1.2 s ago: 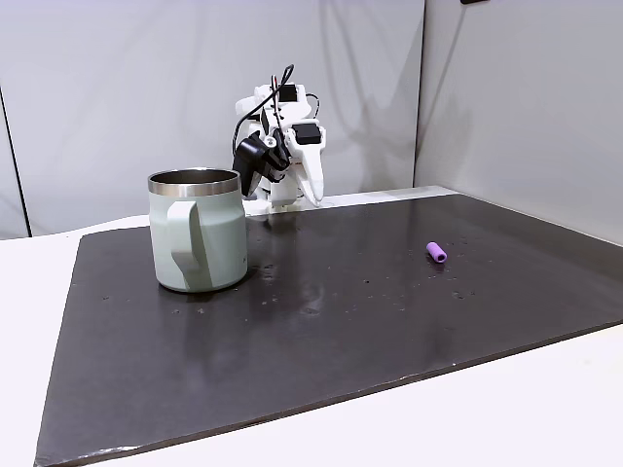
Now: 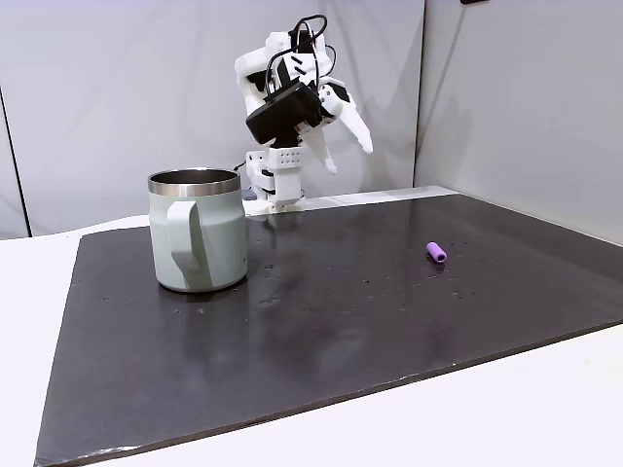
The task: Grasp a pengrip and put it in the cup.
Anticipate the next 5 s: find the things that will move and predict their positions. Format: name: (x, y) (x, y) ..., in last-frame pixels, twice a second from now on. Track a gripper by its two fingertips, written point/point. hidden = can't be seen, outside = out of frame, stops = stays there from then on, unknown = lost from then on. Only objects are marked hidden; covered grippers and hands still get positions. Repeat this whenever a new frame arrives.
purple pen grip: (436, 252) (436, 252) (436, 252) (436, 252) (436, 252) (436, 252) (434, 252) (416, 234) (360, 163) (272, 117) (195, 112)
white robot gripper: (334, 173)/(370, 152) (353, 178)/(400, 165) (372, 188)/(428, 181) (389, 208)/(449, 205) (404, 240)/(463, 237) (416, 256)/(465, 256) (422, 257)/(450, 258) (408, 239)/(425, 239) (351, 165)/(370, 167) (264, 117)/(280, 120) (189, 113)/(199, 115)

